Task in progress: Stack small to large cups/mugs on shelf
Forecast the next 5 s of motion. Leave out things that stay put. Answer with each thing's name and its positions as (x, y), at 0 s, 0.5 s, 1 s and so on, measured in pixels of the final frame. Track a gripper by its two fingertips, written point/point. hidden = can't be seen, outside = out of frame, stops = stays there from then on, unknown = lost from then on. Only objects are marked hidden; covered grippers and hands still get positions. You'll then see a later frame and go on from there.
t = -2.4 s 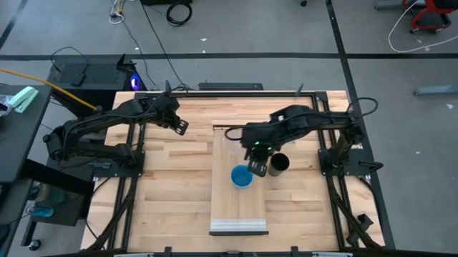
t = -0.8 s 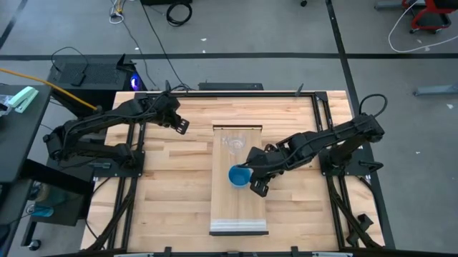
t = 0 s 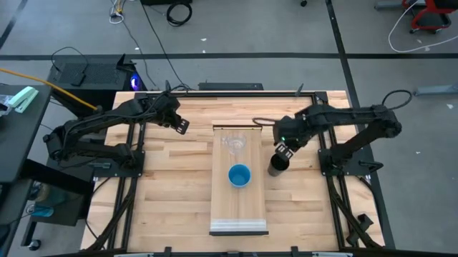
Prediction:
tall black cup: (278, 165) (278, 165) (278, 165) (278, 165) (278, 165) (281, 167) (296, 176) (294, 179) (276, 191) (257, 203) (248, 207)
robot's right gripper: (289, 146)/(291, 145) (289, 154)/(290, 152) (286, 156)/(289, 153) (282, 157)/(285, 154) (281, 158)/(284, 155) (283, 156)/(283, 155) (304, 169)/(304, 169) (304, 167)/(304, 166) (279, 178)/(279, 178) (259, 191)/(259, 191) (251, 195)/(251, 195)

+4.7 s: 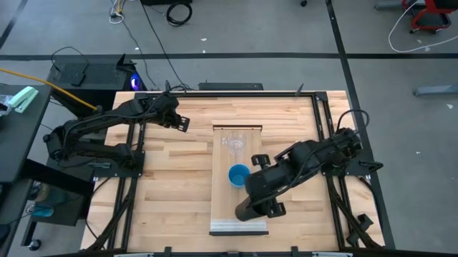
tall black cup: (251, 207) (247, 208) (245, 207) (244, 206) stops
robot's right gripper: (256, 193)/(256, 193) (250, 194)/(250, 194) (249, 194)/(249, 194) (249, 195)/(249, 193) (248, 198)/(247, 194) (247, 199)/(246, 195) (246, 199)/(245, 196) (246, 200)/(244, 194) (243, 198)/(242, 191) (244, 195)/(243, 189) (253, 188)/(251, 181)

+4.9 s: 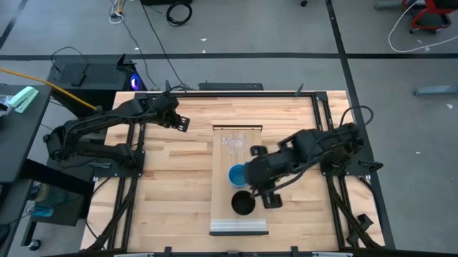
robot's left gripper: (181, 122)/(182, 122) (181, 122)/(182, 122) (182, 122)/(182, 122) (182, 122)/(182, 122) (181, 122)/(183, 122) (190, 116)/(190, 117) (172, 95)/(172, 96) (165, 106)/(165, 107) (152, 100)/(153, 101) (118, 102)/(118, 103) (112, 104)/(112, 105)
robot's right gripper: (249, 190)/(248, 183) (272, 184)/(272, 179) (256, 203)/(256, 199) (253, 205)/(254, 201) (270, 195)/(270, 191) (302, 159)/(301, 156) (327, 153)/(322, 149) (326, 166)/(321, 163) (353, 138)/(348, 135) (363, 133)/(358, 130) (367, 131)/(361, 128)

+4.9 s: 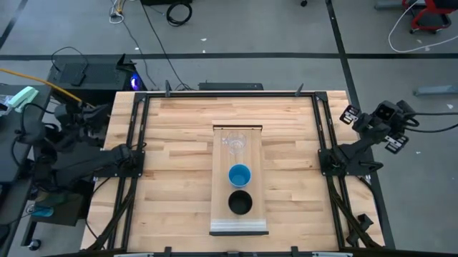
robot's left gripper: (111, 104)/(111, 105) (133, 107)/(133, 108) (152, 110)/(152, 111) (160, 115)/(160, 115) (165, 119)/(165, 119) (168, 122)/(169, 123) (168, 121)/(169, 121) (166, 113)/(167, 113) (169, 116)/(170, 117) stops
robot's right gripper: (366, 131)/(361, 128) (350, 137)/(345, 133) (337, 146)/(332, 143) (328, 152)/(323, 150) (314, 163)/(310, 160) (298, 175)/(296, 171) (294, 174)/(292, 171) stops

